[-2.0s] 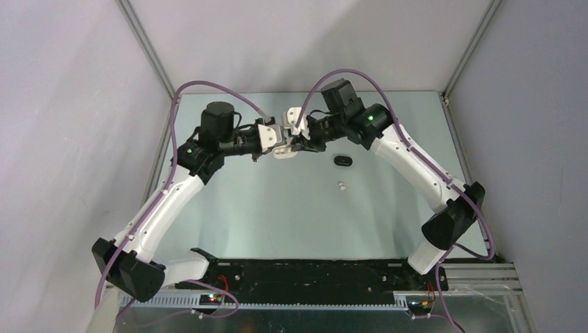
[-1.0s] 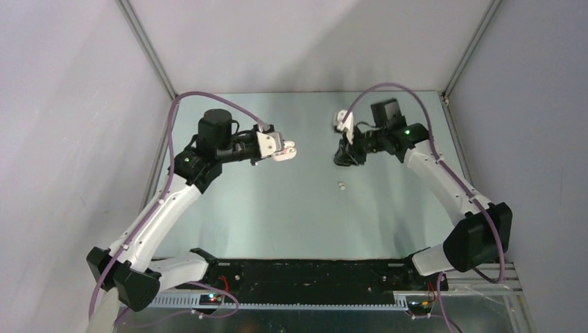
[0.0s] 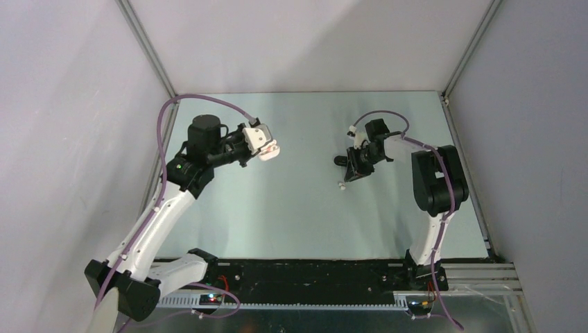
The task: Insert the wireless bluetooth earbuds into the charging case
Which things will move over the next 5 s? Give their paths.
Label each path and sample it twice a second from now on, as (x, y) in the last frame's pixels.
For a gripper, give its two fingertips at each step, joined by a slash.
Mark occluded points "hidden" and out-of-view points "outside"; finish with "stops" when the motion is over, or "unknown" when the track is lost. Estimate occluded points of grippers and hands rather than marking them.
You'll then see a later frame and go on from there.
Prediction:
white charging case: (269, 151) (268, 152) (267, 154) (267, 155) (267, 155) (267, 155) (268, 155) (268, 155) (280, 149) (294, 141) (292, 134)
white earbud: (342, 186) (342, 186) (342, 186) (341, 187) (340, 189) (340, 190) (340, 189) (339, 188) (325, 162) (311, 134) hidden
robot's left gripper: (267, 142)/(267, 142) (266, 141)/(266, 141) (265, 145)/(265, 145) (265, 145)/(265, 145) (265, 147)/(265, 147) (265, 146)/(265, 146) (265, 146)/(265, 146) (266, 146)/(266, 146) (274, 138)/(274, 138) (295, 129)/(295, 129) (294, 124)/(294, 124)
robot's right gripper: (345, 180)/(348, 180) (342, 181)/(345, 181) (343, 182)/(346, 182) (343, 185)/(346, 184) (338, 187)/(340, 186) (339, 188)/(342, 187) (339, 188)/(341, 187) (339, 185)/(339, 185) (334, 158)/(334, 158) (307, 136)/(307, 136) (289, 130)/(289, 130)

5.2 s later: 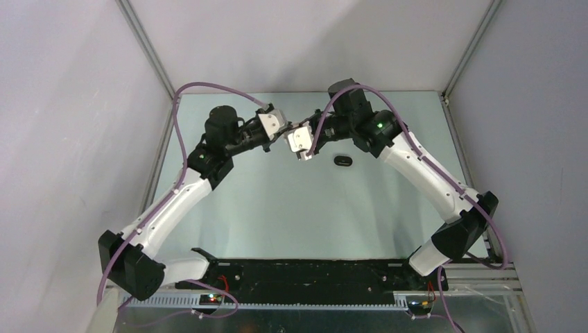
white charging case: (291, 132) (291, 131) hidden (284, 122) (282, 119) (262, 137) (236, 142) (230, 145) (225, 148) stops
white earbud: hidden hidden hidden hidden (273, 181) (264, 177) (262, 176) (262, 176) (262, 176) (262, 176) hidden
robot's left gripper: (293, 125)/(293, 125) (294, 126)/(294, 126) (290, 126)/(290, 126) (286, 122)/(286, 122) (281, 115)/(281, 115) (260, 132)/(260, 132) (228, 136)/(228, 136) (215, 140)/(215, 140) stops
robot's right gripper: (289, 132)/(289, 132) (291, 136)/(291, 136) (286, 138)/(286, 138) (282, 138)/(282, 138) (284, 144)/(284, 144) (308, 152)/(308, 151) (272, 153)/(272, 152) (262, 168)/(261, 165) (262, 165)/(261, 159) (259, 169)/(258, 165) (256, 175)/(256, 170)

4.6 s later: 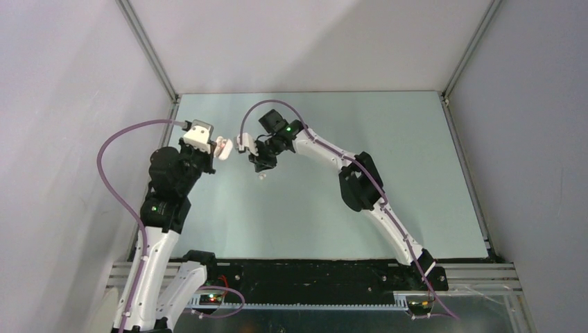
white charging case: (223, 148) (222, 149) (226, 149) (231, 148) (235, 143) (240, 138) (236, 135) stops
white earbud: (262, 176) hidden hidden hidden hidden hidden hidden (321, 206) (321, 206) (323, 205) (326, 203)
robot's left gripper: (215, 142)/(215, 142) (214, 143)/(214, 143) (217, 143)/(217, 143) (223, 143)/(223, 143) (229, 139)/(229, 139) (233, 132)/(233, 132) (228, 128)/(228, 128) stops
robot's right gripper: (256, 172)/(256, 168) (259, 178)/(259, 173) (263, 180)/(263, 176) (310, 200)/(307, 197) (326, 205)/(319, 200) (326, 201)/(321, 195) (309, 212)/(310, 209) (315, 206)/(318, 203) (316, 206)/(320, 203) (319, 203)/(321, 201) (324, 202)/(324, 202)

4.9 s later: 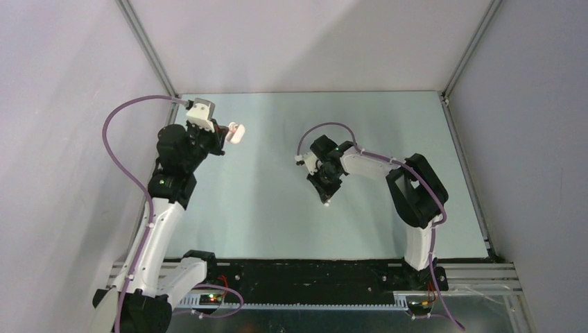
robot's right gripper: (324, 201)/(324, 201) (332, 209)/(332, 209) (320, 198)/(324, 190) (325, 205)/(333, 201) (326, 203)/(328, 202) (325, 204)/(326, 199) (319, 184)/(322, 176) (319, 199)/(324, 196) (320, 207)/(324, 205) stops

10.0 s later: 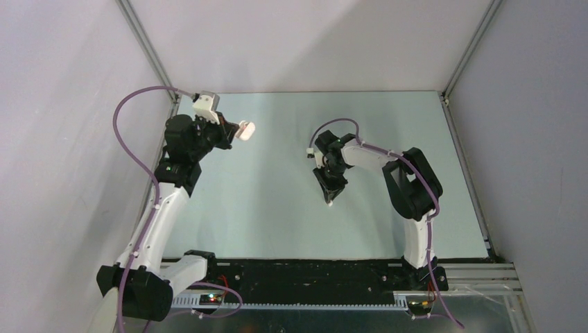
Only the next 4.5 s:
white charging case: (245, 130) (247, 130) (248, 131) (248, 131) (249, 131) (250, 131) (250, 131) (252, 131) (273, 142) (293, 152)
robot's left gripper: (238, 125)/(238, 125) (239, 126)/(239, 126) (240, 126)/(240, 126) (241, 126)/(241, 126) (241, 126)/(241, 126) (242, 126)/(242, 126) (242, 126)/(242, 126) (244, 126)/(244, 126) (261, 130)/(261, 130) (291, 144)/(291, 144)
robot's right gripper: (328, 201)/(330, 200) (328, 199)/(330, 199) (327, 200)/(330, 199) (328, 201)/(330, 200) (329, 201)/(330, 200) (330, 200)/(332, 199) (330, 200)/(331, 199) (333, 199)/(333, 199) (329, 173)/(329, 173) (315, 142)/(315, 142)

